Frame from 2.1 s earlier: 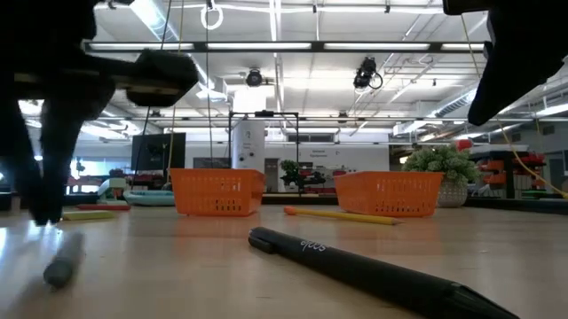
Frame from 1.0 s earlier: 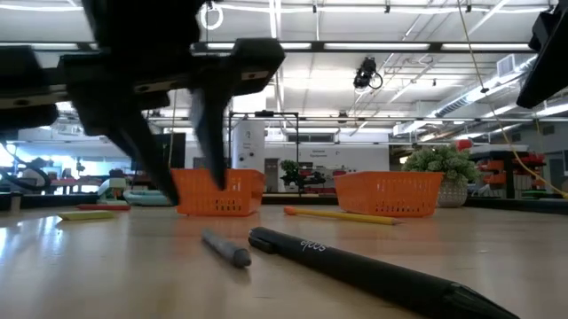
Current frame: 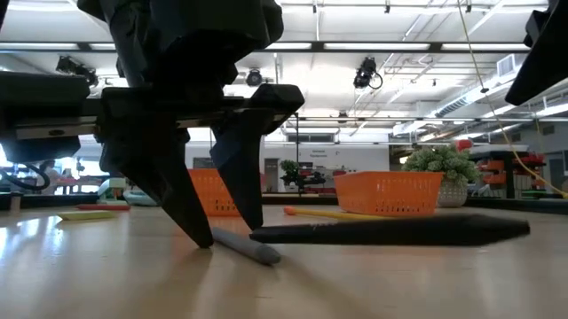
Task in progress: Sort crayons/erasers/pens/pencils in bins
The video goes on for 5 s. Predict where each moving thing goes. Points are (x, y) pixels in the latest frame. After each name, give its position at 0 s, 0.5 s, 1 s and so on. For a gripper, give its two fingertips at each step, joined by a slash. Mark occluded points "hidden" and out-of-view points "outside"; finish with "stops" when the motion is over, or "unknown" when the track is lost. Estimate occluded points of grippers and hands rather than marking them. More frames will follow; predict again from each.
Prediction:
gray pen: (246, 245) (247, 245) (244, 246) (219, 252) (208, 255) (209, 255) (209, 257) (218, 255) (231, 251) (252, 230) (309, 136)
black pen with white logo: (390, 232) (389, 258) (389, 273) stops
robot's left gripper: (242, 239)/(193, 258) (243, 213)/(205, 231) (228, 224)/(197, 235) (214, 217)/(177, 230) (206, 197)/(174, 206) (203, 214)/(177, 221) (201, 237)/(181, 243) (197, 255)/(179, 261) (196, 262)/(187, 264) (250, 199)/(241, 201) (287, 130)/(280, 131)
robot's right gripper: (517, 96)/(512, 103) (517, 96)/(512, 103) (517, 96)/(512, 104) (517, 96)/(512, 103) (509, 94)/(505, 101) (503, 95)/(499, 102) (505, 94)/(501, 101) (505, 95)/(501, 101) (508, 95)/(503, 102) (533, 102)/(527, 110) (540, 103)/(532, 111)

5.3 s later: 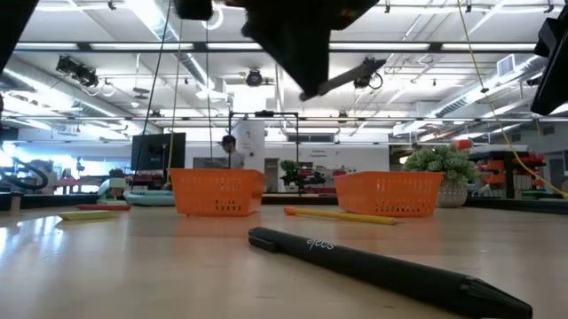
gray pen: (343, 80) (362, 100) (368, 134) (373, 152) hidden hidden hidden hidden hidden hidden hidden
orange plastic basket: (389, 193) (389, 193) (389, 193) (387, 193) (381, 193) (376, 193) stops
robot's left gripper: (321, 90)/(315, 91) (351, 97)/(349, 98) (367, 129)/(365, 131) (359, 167)/(356, 170) (370, 186)/(366, 190) (372, 175)/(367, 181) (356, 136)/(349, 146) (259, 87)/(255, 88) (163, 98)/(160, 96) (108, 137)/(106, 136) (115, 182)/(105, 184)
robot's right gripper: (548, 105)/(540, 113) (558, 112)/(550, 120) (552, 111)/(549, 120) (548, 111)/(548, 121) (542, 109)/(542, 119) (541, 108)/(540, 118) (547, 102)/(545, 112) (439, 92)/(444, 98) (444, 139)/(448, 146) (408, 133)/(413, 137) (394, 140)/(398, 140)

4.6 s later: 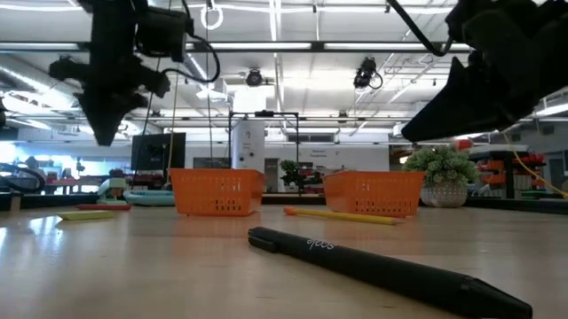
red pen: (103, 207) (103, 207) (103, 207) (108, 207) (114, 207) (119, 206) (125, 206) (130, 205) stops
robot's left gripper: (106, 147)/(102, 147) (115, 182)/(104, 185) (123, 175)/(119, 178) (103, 191)/(104, 194) (108, 199)/(109, 204) (108, 208)/(109, 213) (141, 187)/(141, 193) (136, 194)/(135, 199) (138, 195)/(139, 200) (132, 202)/(133, 206) (132, 205)/(132, 206)
robot's right gripper: (404, 135)/(408, 138) (392, 142)/(396, 140) (391, 145)/(394, 142) (383, 145)/(386, 139) (338, 109)/(341, 103) (327, 121)/(329, 115) (328, 129)/(328, 122) (364, 157)/(361, 148) (369, 159)/(366, 151) stops

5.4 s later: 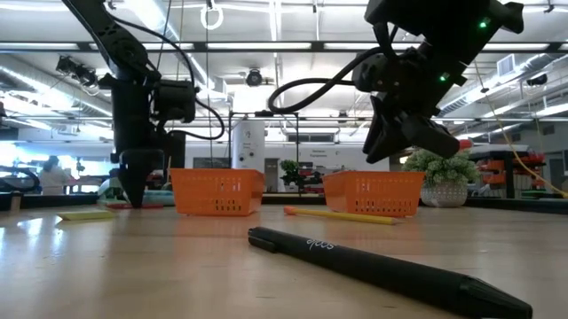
red pen: (134, 206) (140, 206) (184, 175) (237, 135) (288, 116) (331, 131) (365, 148) (353, 168) hidden hidden hidden
robot's left gripper: (136, 207)/(137, 208) (143, 208)/(144, 208) (157, 193)/(158, 193) (226, 132)/(226, 131) (291, 122)/(291, 122) (336, 125)/(335, 127) (366, 146)/(365, 149) (352, 174)/(349, 178) (352, 174)/(348, 179) (352, 166)/(344, 176) (360, 125)/(358, 129)
robot's right gripper: (370, 160)/(367, 152) (390, 168)/(386, 160) (405, 170)/(401, 162) (446, 146)/(442, 136) (444, 71)/(444, 67) (449, 56)/(450, 54) (459, 87)/(459, 82) (460, 90)/(460, 85) (460, 90)/(460, 85) (460, 90)/(460, 85) (455, 84)/(456, 80)

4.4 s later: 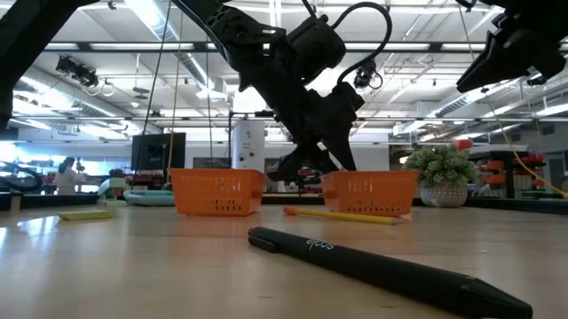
robot's left gripper: (354, 170)/(346, 180) (354, 131)/(350, 138) (344, 82)/(344, 82) (277, 34)/(277, 34) (248, 27)/(248, 26) (247, 31)/(248, 31) (243, 35)/(243, 35) (234, 29)/(234, 28) (197, 93)/(196, 91) (139, 158)/(139, 157) (108, 152)/(102, 149)
robot's right gripper: (460, 90)/(460, 85) (459, 88)/(459, 84) (436, 72)/(439, 67) (369, 83)/(371, 82) (333, 120)/(335, 119) (315, 98)/(317, 98) (317, 114)/(318, 113) (304, 76)/(301, 79) (302, 67)/(297, 65) (308, 94)/(305, 90) (340, 121)/(334, 119)

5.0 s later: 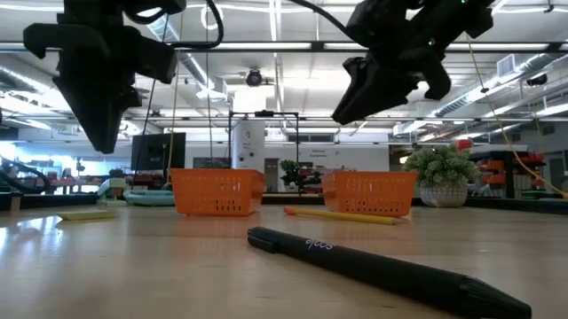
yellow eraser: (87, 215) (87, 215) (87, 215) (93, 209) (94, 210) (95, 210) (101, 196) (192, 101) (226, 144) (228, 164) hidden
robot's left gripper: (108, 152)/(102, 149) (71, 197)/(74, 199) (81, 208)/(88, 211) (91, 211)/(97, 212) (96, 212)/(100, 213) (87, 212)/(87, 212) (96, 195)/(95, 195) (191, 105)/(191, 104) (219, 156)/(220, 156) (227, 167)/(227, 167) (223, 195)/(223, 196)
robot's right gripper: (340, 121)/(334, 119) (342, 117)/(337, 116) (345, 121)/(340, 119) (346, 122)/(340, 120) (348, 123)/(342, 121) (349, 124)/(343, 122) (349, 124)/(343, 122) (350, 125)/(344, 123) (397, 159)/(390, 157) (397, 158)/(389, 157) (391, 156)/(384, 154)

